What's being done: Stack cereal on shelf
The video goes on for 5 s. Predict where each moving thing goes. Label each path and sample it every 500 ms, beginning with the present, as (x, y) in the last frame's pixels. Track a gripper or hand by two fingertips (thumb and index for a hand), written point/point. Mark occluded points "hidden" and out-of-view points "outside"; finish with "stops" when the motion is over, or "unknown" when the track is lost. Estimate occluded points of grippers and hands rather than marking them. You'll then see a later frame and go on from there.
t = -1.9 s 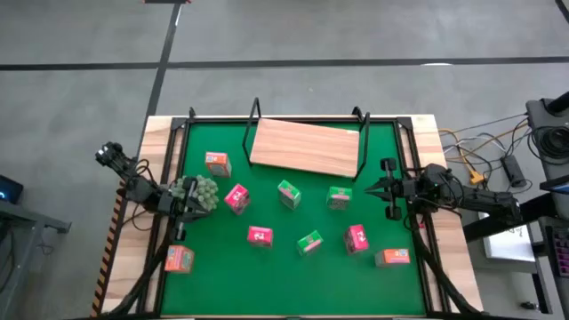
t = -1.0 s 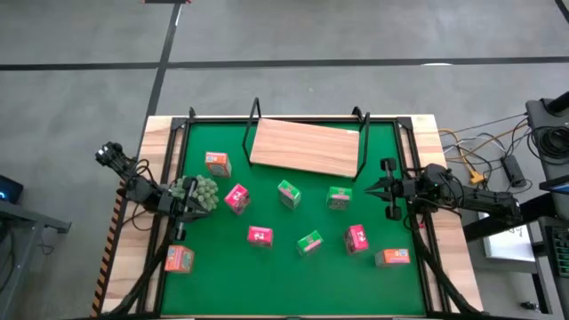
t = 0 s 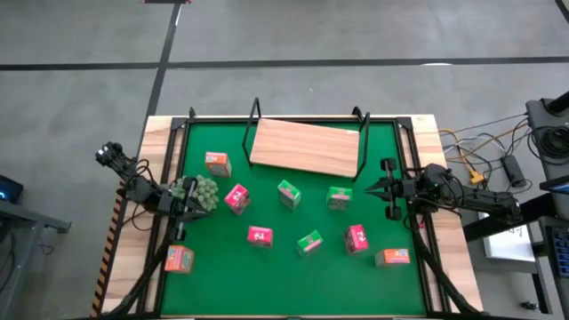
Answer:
robot's left gripper: (211, 215)/(211, 215) (211, 215)/(211, 215) (211, 215)/(211, 215) (211, 215)/(211, 215) (194, 199)/(194, 199) (181, 186)/(181, 186) (185, 189)/(185, 189) (223, 195)/(223, 195) (267, 201)/(267, 201) (284, 195)/(284, 195) (293, 188)/(290, 197)
robot's right gripper: (360, 194)/(360, 194) (360, 194)/(360, 194) (360, 194)/(360, 194) (360, 194)/(360, 194) (362, 192)/(362, 192) (369, 187)/(369, 187) (370, 173)/(370, 172) (381, 167)/(381, 167) (382, 167)/(382, 167) (377, 169)/(377, 168) (372, 171)/(372, 170)

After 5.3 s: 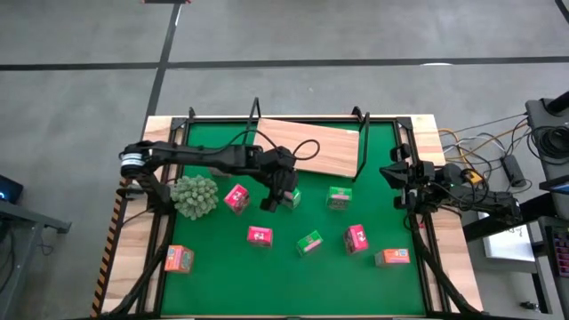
green cereal box: (289, 195) (289, 195) (289, 195) (289, 195) (290, 195) (291, 195) (291, 196) (292, 196) (291, 194) (292, 186) (291, 165)
robot's left gripper: (296, 186)/(291, 200) (294, 184)/(289, 197) (292, 181)/(288, 194) (290, 183)/(285, 196) (291, 182)/(286, 198) (292, 184)/(285, 198) (296, 182)/(290, 196) (296, 182)/(290, 196) (294, 185)/(289, 197) (295, 181)/(290, 191) (293, 148)/(289, 158)

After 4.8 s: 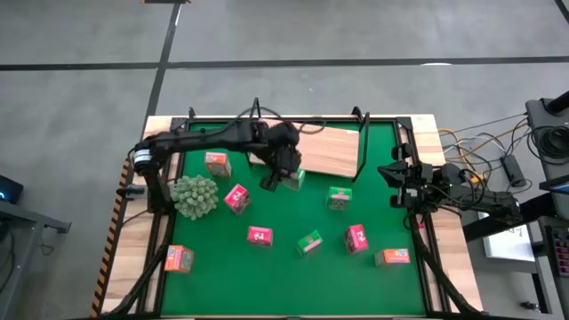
green cereal box: (293, 177) (288, 147) (283, 128) (281, 126) stops
hand on the left: outside outside (240, 317)/(255, 302) (236, 311)/(252, 294) (233, 308)/(249, 290) (232, 309)/(248, 291) outside outside outside outside outside
robot's left gripper: (295, 166)/(290, 176) (287, 127)/(285, 137) (282, 117)/(281, 127) (280, 116)/(279, 126) (278, 113)/(277, 125) (282, 105)/(282, 118) (291, 138)/(288, 152) (280, 170)/(276, 186) (267, 160)/(267, 176) stops
robot's right gripper: (370, 170)/(370, 170) (370, 171)/(370, 170) (370, 170)/(370, 170) (369, 169)/(370, 169) (370, 169)/(370, 168) (371, 168)/(371, 168) (373, 167)/(373, 167) (379, 162)/(379, 162) (353, 150)/(354, 150) (339, 158)/(339, 158) (343, 181)/(343, 181)

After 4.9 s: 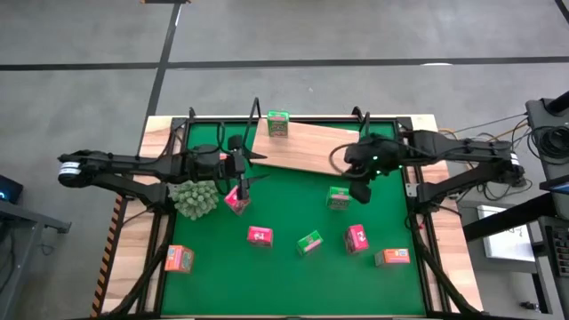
pink cereal box: (356, 240) (356, 240) (356, 240) (356, 240) (356, 240) (357, 240) (354, 241) (342, 243) (310, 189) (311, 133) (308, 128)
robot's left gripper: (268, 158)/(269, 174) (268, 158)/(269, 173) (268, 158)/(269, 174) (268, 157)/(270, 173) (268, 157)/(270, 173) (268, 157)/(270, 173) (268, 157)/(270, 173) (268, 157)/(269, 172) (264, 150)/(267, 166) (256, 136)/(262, 150) (255, 137)/(262, 151)
robot's right gripper: (341, 178)/(341, 178) (341, 192)/(342, 192) (358, 227)/(360, 226) (352, 244)/(367, 236) (349, 241)/(364, 232) (354, 240)/(363, 233) (355, 243)/(362, 237) (347, 235)/(352, 229) (320, 187)/(324, 180) (316, 134)/(318, 126) (313, 128)/(314, 120)

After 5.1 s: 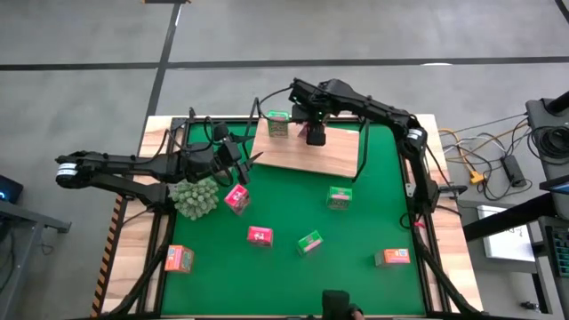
robot's right gripper: (311, 128)/(312, 120) (307, 128)/(309, 115) (307, 124)/(310, 113) (278, 133)/(278, 130) (267, 131)/(267, 131) (274, 132)/(274, 132) (272, 128)/(272, 128) (271, 123)/(271, 123) (276, 127)/(276, 127) (273, 131)/(273, 131) (296, 139)/(296, 139)

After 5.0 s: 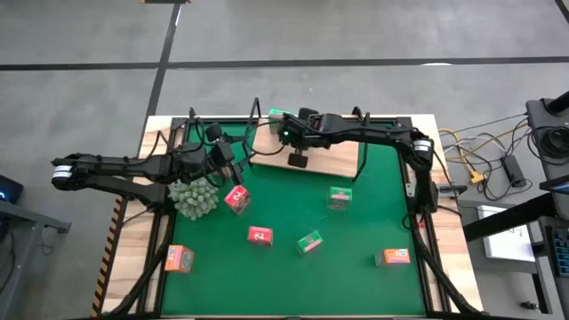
robot's left gripper: (250, 137)/(256, 151) (250, 137)/(256, 151) (250, 137)/(256, 151) (250, 137)/(256, 151) (250, 137)/(256, 151) (250, 137)/(256, 151) (250, 137)/(256, 151) (250, 137)/(256, 151) (258, 145)/(263, 160) (265, 151)/(270, 166) (264, 149)/(269, 164)
robot's right gripper: (295, 138)/(295, 138) (298, 139)/(298, 139) (302, 131)/(302, 131) (305, 130)/(305, 130) (301, 139)/(301, 139) (317, 176)/(317, 175) (326, 193)/(328, 183) (352, 210)/(358, 199) (367, 235)/(368, 221) (383, 255)/(383, 240) (388, 262)/(389, 247)

